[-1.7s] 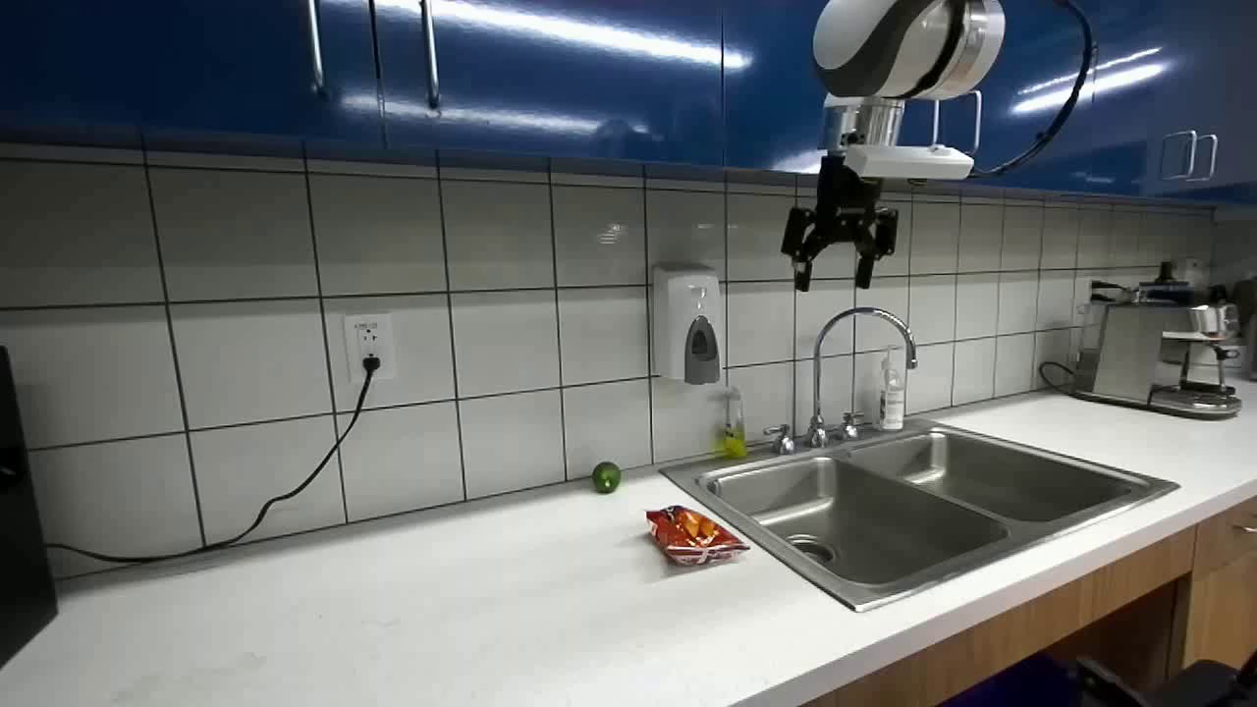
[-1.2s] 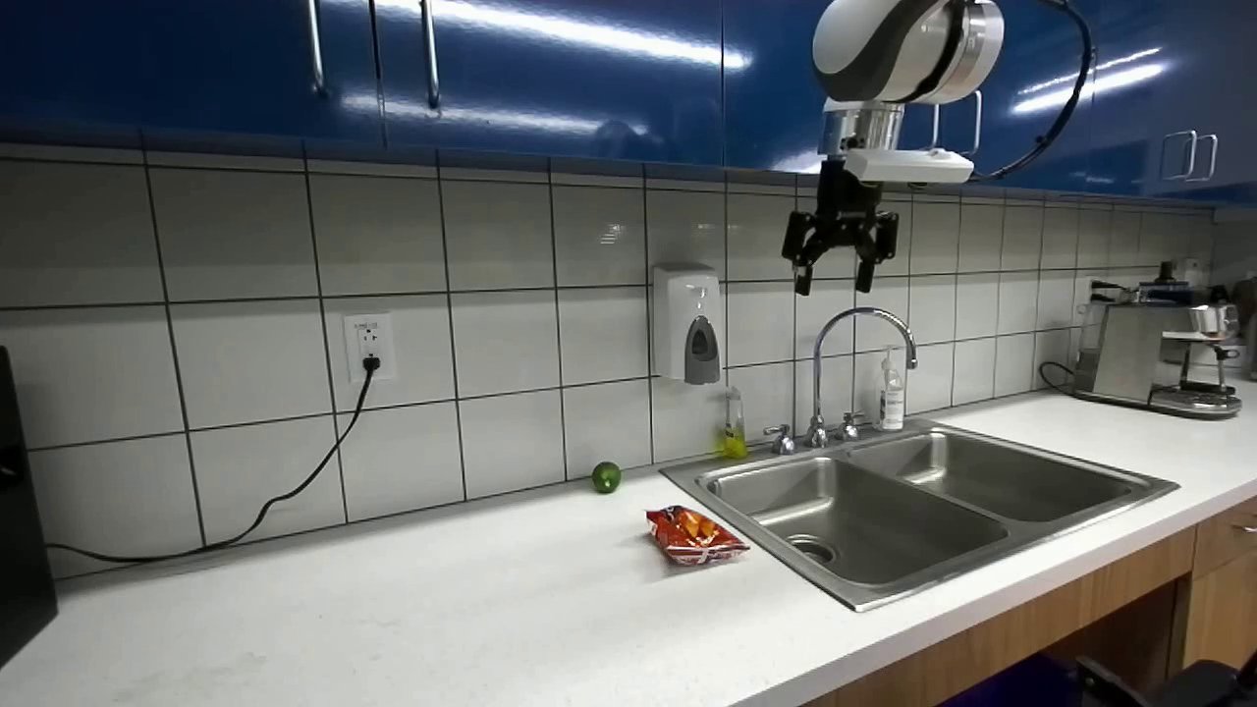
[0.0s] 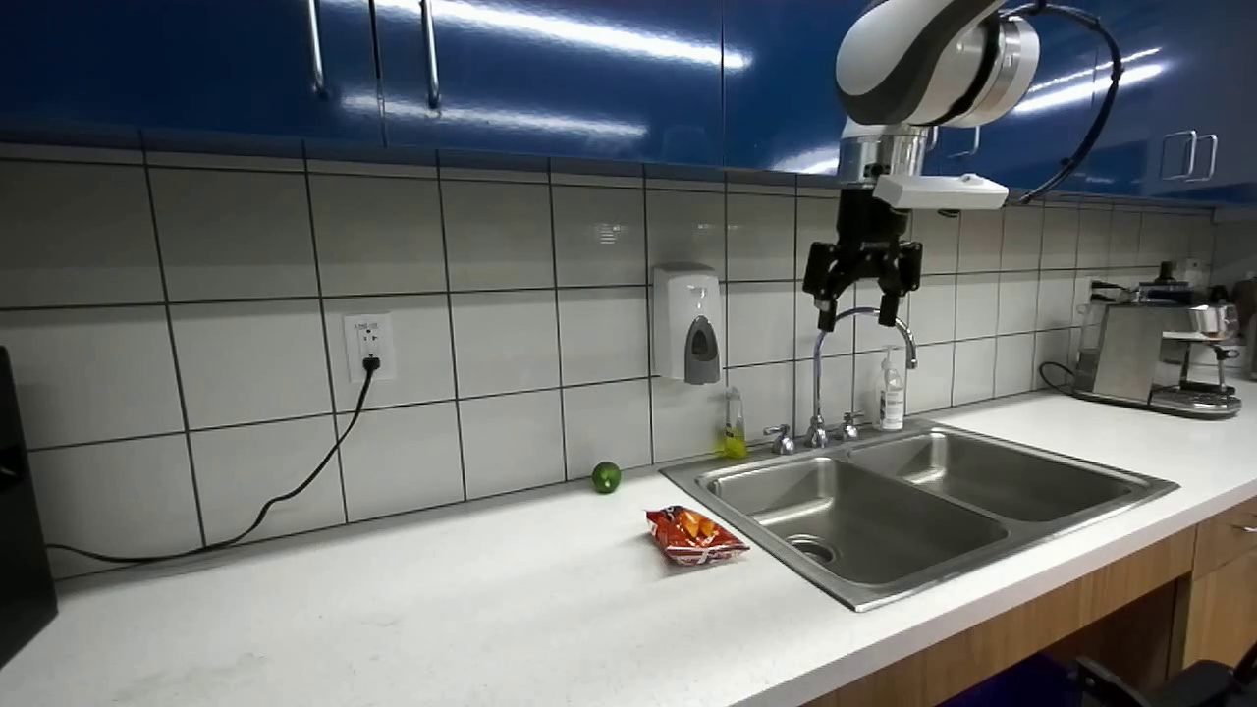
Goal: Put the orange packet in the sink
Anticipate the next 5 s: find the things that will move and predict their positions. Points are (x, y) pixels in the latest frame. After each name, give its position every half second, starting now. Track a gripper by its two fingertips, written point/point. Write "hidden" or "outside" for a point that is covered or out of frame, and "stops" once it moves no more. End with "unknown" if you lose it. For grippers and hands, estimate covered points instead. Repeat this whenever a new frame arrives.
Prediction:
gripper: (883, 324)/(829, 331) (854, 352)/(807, 363) (826, 384)/(782, 398) (807, 426)/(764, 442) (778, 452)/(737, 470) (736, 468)/(695, 486) (716, 486)/(675, 505) (708, 498)/(667, 517) (708, 501)/(668, 520) (709, 509)/(676, 524) (698, 515)/(689, 520)

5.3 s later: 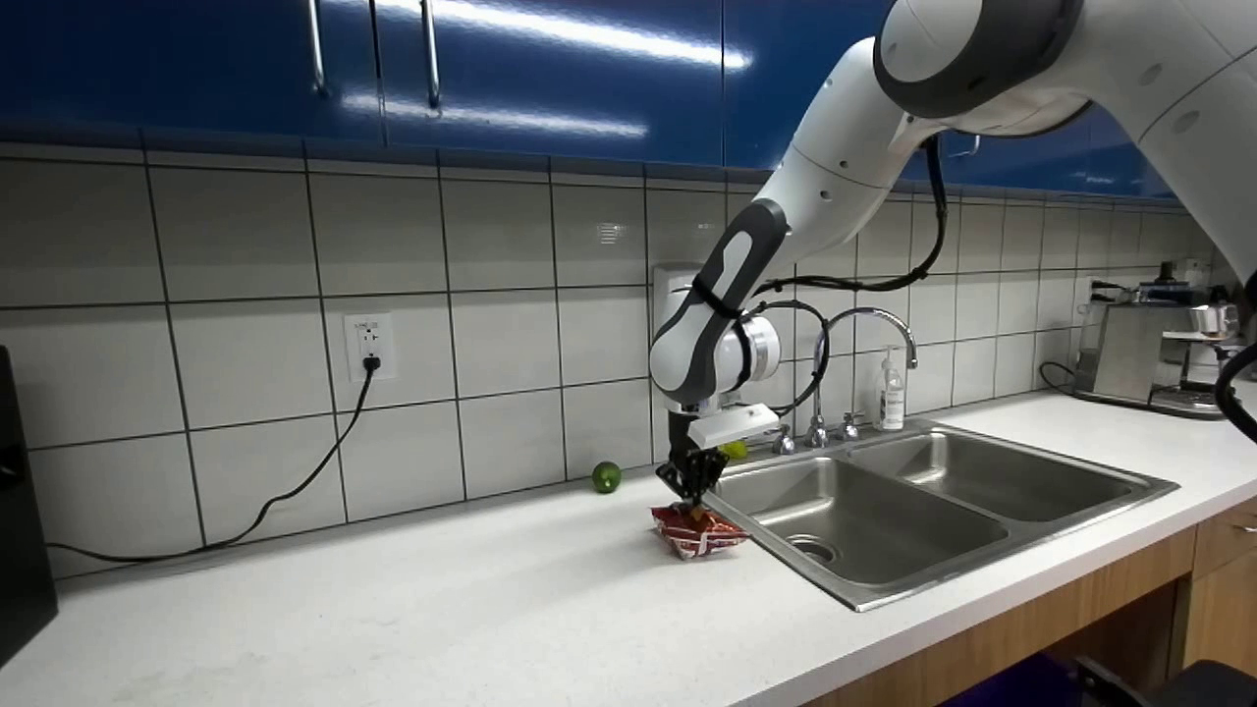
orange snack packet: (697, 530) (690, 511) (708, 495) (739, 481) (770, 467) (811, 464) (842, 478) (851, 500) (856, 525) (860, 544) (863, 557)
gripper: (694, 514)/(693, 515) (688, 501)/(688, 501) (688, 475)/(688, 475) (726, 465)/(725, 465) (770, 455)/(769, 455) (813, 452)/(813, 452) (846, 463)/(845, 463) (853, 486)/(852, 486) (855, 508)/(855, 508) (866, 537)/(865, 537) (872, 559)/(868, 559)

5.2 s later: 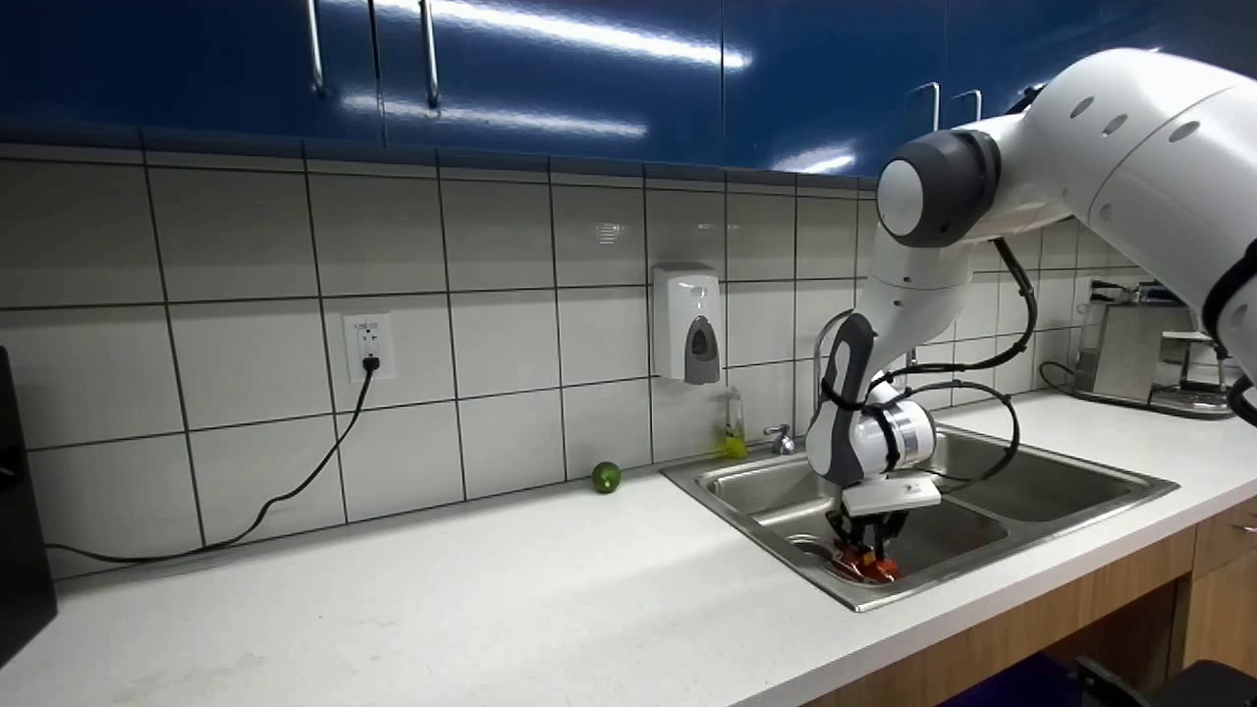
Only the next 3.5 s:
gripper: (878, 557)/(863, 560) (881, 526)/(840, 534) (868, 489)/(822, 497) (862, 467)/(816, 475) (860, 456)/(815, 466) (878, 447)/(831, 458) (896, 448)/(848, 458) (908, 444)/(857, 453)

